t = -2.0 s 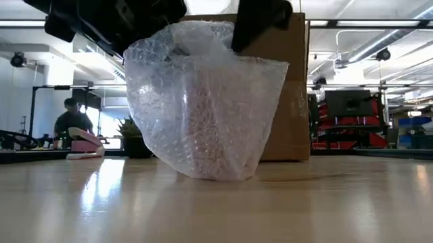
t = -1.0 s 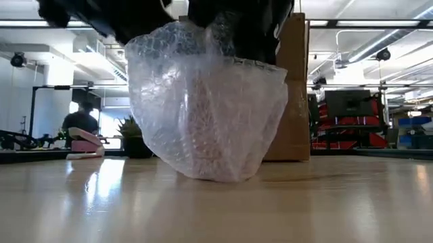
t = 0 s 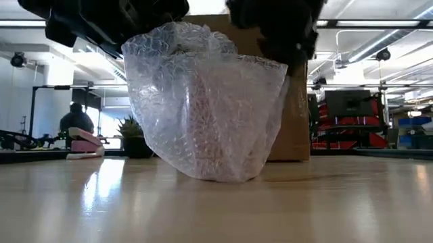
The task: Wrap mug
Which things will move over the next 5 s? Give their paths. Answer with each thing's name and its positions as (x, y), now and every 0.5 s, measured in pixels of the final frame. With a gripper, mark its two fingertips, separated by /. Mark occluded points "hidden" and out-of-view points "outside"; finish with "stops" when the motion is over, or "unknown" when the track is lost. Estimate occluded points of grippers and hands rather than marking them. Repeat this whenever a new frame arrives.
patterned mug: (221, 124) (225, 119) (227, 117) (231, 123) (229, 123) (231, 122) (239, 117) (239, 117) (242, 117) (246, 117) (247, 116)
bubble wrap sheet: (206, 103) (191, 103) (199, 102) (212, 101) (206, 101) (210, 96) (239, 101) (238, 100) (241, 99) (245, 99) (245, 99)
left gripper: (194, 56)/(184, 65) (195, 57)/(185, 66) (197, 57)/(187, 66) (198, 41)/(162, 51) (196, 59)/(172, 78) (218, 47)/(200, 62) (215, 62)/(188, 81) (214, 62)/(187, 81) (216, 57)/(186, 77) (218, 52)/(186, 72) (213, 61)/(186, 77)
right gripper: (284, 78)/(275, 68) (260, 70)/(250, 61) (242, 68)/(233, 61) (260, 86)/(252, 81) (256, 88)/(246, 82) (254, 86)/(245, 81) (264, 68)/(254, 63) (267, 57)/(259, 53) (269, 49)/(261, 45) (268, 39)/(259, 35) (264, 27)/(256, 22)

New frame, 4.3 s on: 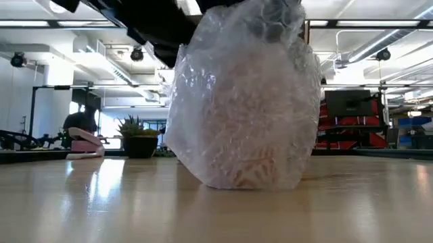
patterned mug: (246, 117) (247, 116) (247, 116) (249, 114) (251, 113) (254, 114) (257, 115) stops
bubble wrap sheet: (245, 99) (245, 99) (246, 99) (250, 102) (256, 105) (261, 107) (267, 109) (269, 110) (265, 109) (263, 109) (268, 110)
left gripper: (220, 49)/(186, 70) (215, 57)/(186, 75) (211, 66)/(186, 80) (210, 68)/(186, 82) (219, 63)/(189, 86) (230, 61)/(195, 88) (241, 60)/(202, 90) (249, 59)/(207, 92) (250, 60)/(206, 93) (248, 61)/(205, 93) (234, 66)/(189, 84)
right gripper: (269, 45)/(260, 41) (266, 32)/(257, 27) (262, 19)/(255, 13) (251, 29)/(245, 25) (274, 56)/(266, 51) (292, 50)/(288, 44) (306, 35)/(309, 28) (310, 39)/(314, 28) (280, 50)/(284, 38) (262, 53)/(264, 48) (286, 76)/(278, 71)

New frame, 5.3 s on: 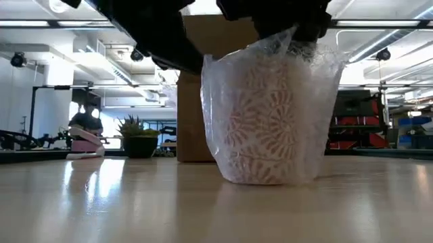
patterned mug: (258, 117) (256, 117) (264, 114) (265, 113) (264, 113) (261, 113) (258, 112) (261, 114) (261, 114) (258, 110) (253, 106)
bubble wrap sheet: (270, 111) (265, 111) (267, 110) (267, 109) (262, 108) (258, 108) (257, 105) (257, 110) (261, 106) (262, 101) (259, 97)
left gripper: (212, 74)/(166, 70) (207, 86)/(191, 90) (192, 113)/(197, 94) (183, 100)/(188, 81) (186, 83)/(183, 73) (184, 89)/(188, 77) (184, 79)/(180, 75) (197, 38)/(160, 62) (215, 52)/(176, 73) (221, 54)/(182, 76) (198, 51)/(174, 56)
right gripper: (286, 77)/(277, 72) (281, 77)/(273, 72) (287, 76)/(277, 70) (286, 74)/(277, 69) (283, 69)/(269, 62) (275, 57)/(254, 47) (255, 36)/(245, 29) (262, 73)/(250, 65) (244, 61)/(244, 55) (237, 57)/(245, 53) (239, 62)/(249, 59)

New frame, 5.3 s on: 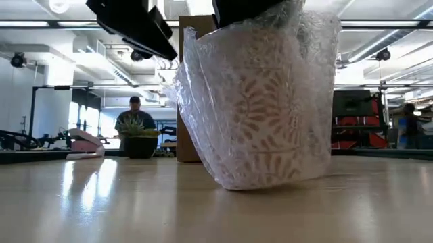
bubble wrap sheet: (258, 97) (260, 97) (260, 98) (260, 98) (263, 102) (264, 104) (262, 103) (253, 102) (248, 101) stops
left gripper: (175, 60)/(172, 35) (173, 120)/(185, 73) (182, 86)/(190, 56) (189, 70)/(195, 50) (194, 71)/(198, 51) (197, 73)/(200, 51) (197, 74)/(200, 51) (205, 62)/(184, 63) (212, 54)/(176, 70) (216, 53)/(179, 70) (221, 52)/(182, 69)
right gripper: (237, 62)/(247, 59) (237, 62)/(247, 59) (237, 62)/(247, 59) (236, 62)/(246, 59) (243, 62)/(252, 59) (251, 62)/(259, 59) (257, 62)/(265, 59) (253, 62)/(261, 59) (251, 63)/(259, 61) (254, 67)/(261, 63) (257, 70)/(263, 66)

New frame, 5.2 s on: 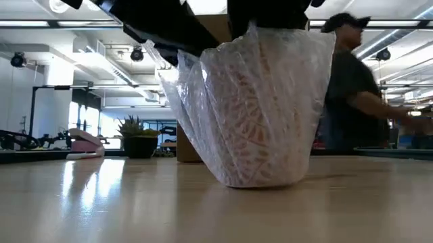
patterned mug: (256, 111) (258, 111) (260, 112) (262, 113) (262, 112) (262, 112) (265, 112) (269, 112) (274, 112) (278, 112) (281, 112)
bubble wrap sheet: (247, 105) (251, 106) (254, 107) (258, 108) (262, 103) (262, 102) (259, 108) (261, 108) (266, 107) (271, 106) (276, 104)
left gripper: (223, 51)/(183, 69) (223, 52)/(182, 70) (223, 53)/(182, 71) (223, 54)/(181, 72) (222, 55)/(181, 72) (224, 53)/(180, 71) (237, 45)/(179, 65) (253, 44)/(193, 69) (251, 45)/(191, 71) (248, 47)/(190, 72) (246, 47)/(189, 73)
right gripper: (258, 72)/(264, 68) (265, 73)/(266, 68) (271, 74)/(268, 68) (277, 76)/(271, 69) (278, 55)/(260, 44) (281, 51)/(255, 38) (284, 73)/(263, 61) (286, 72)/(264, 60) (291, 68)/(267, 58) (296, 64)/(270, 55) (298, 23)/(277, 24)

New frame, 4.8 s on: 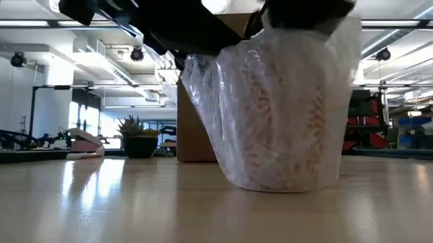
patterned mug: (281, 112) (276, 113) (269, 115) (268, 116) hidden hidden hidden hidden hidden hidden hidden
bubble wrap sheet: (274, 106) (269, 107) (255, 112) (253, 113) hidden hidden hidden hidden hidden hidden hidden
left gripper: (247, 47)/(189, 73) (248, 49)/(188, 72) (242, 49)/(185, 68) (205, 34)/(163, 55) (144, 7)/(119, 29) (133, 8)/(114, 25) (136, 15)/(121, 25) (136, 11)/(121, 22) (135, 5)/(117, 21) (131, 19)/(108, 38) (129, 45)/(99, 61)
right gripper: (299, 62)/(272, 54) (301, 34)/(280, 29) (297, 93)/(281, 69) (284, 115)/(279, 84) outside outside (249, 95)/(244, 84) (254, 63)/(247, 56) (282, 30)/(264, 28) (323, 31)/(292, 20) (336, 55)/(303, 26)

